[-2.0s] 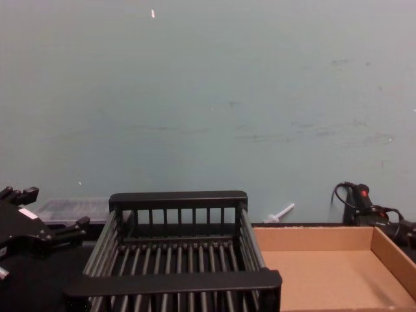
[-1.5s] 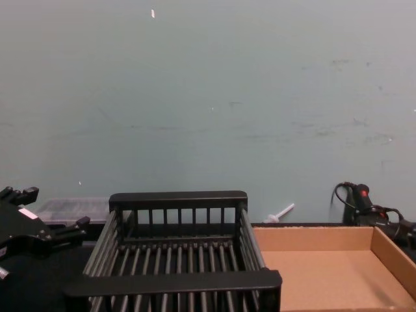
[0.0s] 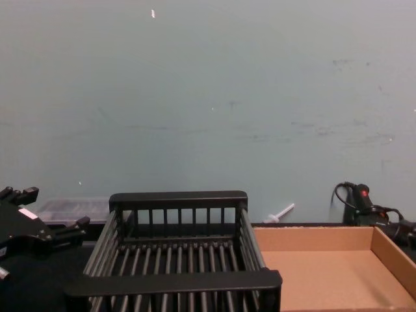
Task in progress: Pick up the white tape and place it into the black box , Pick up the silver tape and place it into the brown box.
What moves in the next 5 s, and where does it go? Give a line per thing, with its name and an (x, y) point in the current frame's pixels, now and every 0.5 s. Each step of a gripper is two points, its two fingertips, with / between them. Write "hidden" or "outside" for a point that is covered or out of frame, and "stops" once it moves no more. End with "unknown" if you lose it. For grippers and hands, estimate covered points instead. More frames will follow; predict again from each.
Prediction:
robot's right gripper: (403, 220)/outside (395, 222)/outside (387, 251)/outside outside outside outside outside outside outside outside outside

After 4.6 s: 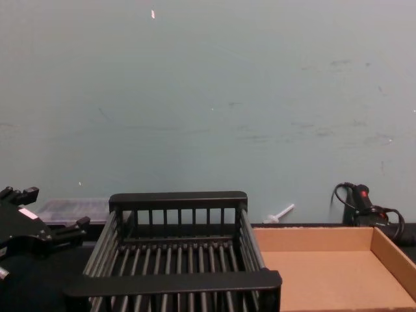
white tape roll: hidden hidden hidden (392, 291) (353, 239) (315, 187) (246, 176) (202, 201) (199, 213) (198, 249) (198, 275)
robot's right gripper: outside outside outside outside (393, 195)/(398, 192) (330, 160)/(335, 158) (264, 151)/(269, 149) (221, 176)/(226, 173) (217, 190)/(221, 187) (211, 191)/(224, 183) (200, 195)/(232, 178)

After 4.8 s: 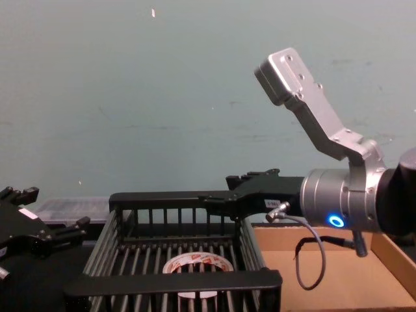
robot's right gripper: (204, 193)/(229, 180) (197, 197)/(236, 176) (198, 196)/(238, 175) (240, 189)/(280, 169) (294, 214)/(335, 191) (318, 275)/(361, 245) outside/(351, 305) outside outside outside outside

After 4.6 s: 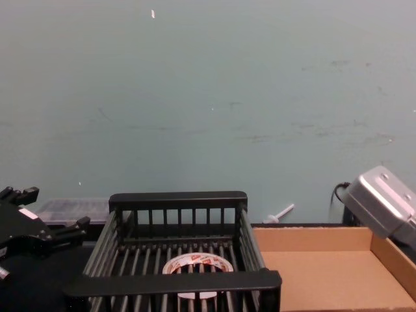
silver tape roll: hidden hidden hidden hidden hidden (330, 310) (342, 252) (339, 224) (333, 213) (322, 229) (313, 244)
robot's right gripper: outside outside outside outside outside (333, 289)/(341, 283) (347, 229)/(355, 225) (349, 194)/(357, 192) (342, 194)/(350, 192) (327, 214)/(334, 212) (321, 229)/(328, 227)

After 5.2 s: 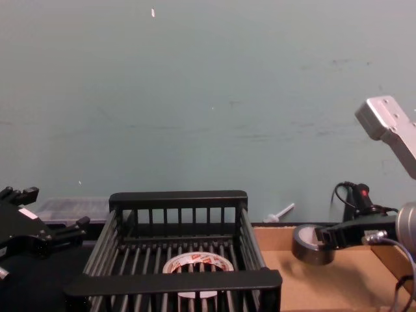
silver tape roll: (313, 245) (314, 267) stops
robot's right gripper: (321, 229)/(328, 227) (313, 230)/(333, 225) (304, 232)/(342, 222) (303, 232)/(344, 222) (312, 217)/(353, 207) (340, 196)/(387, 184) (350, 209)/(399, 193) (352, 215)/(401, 199) stops

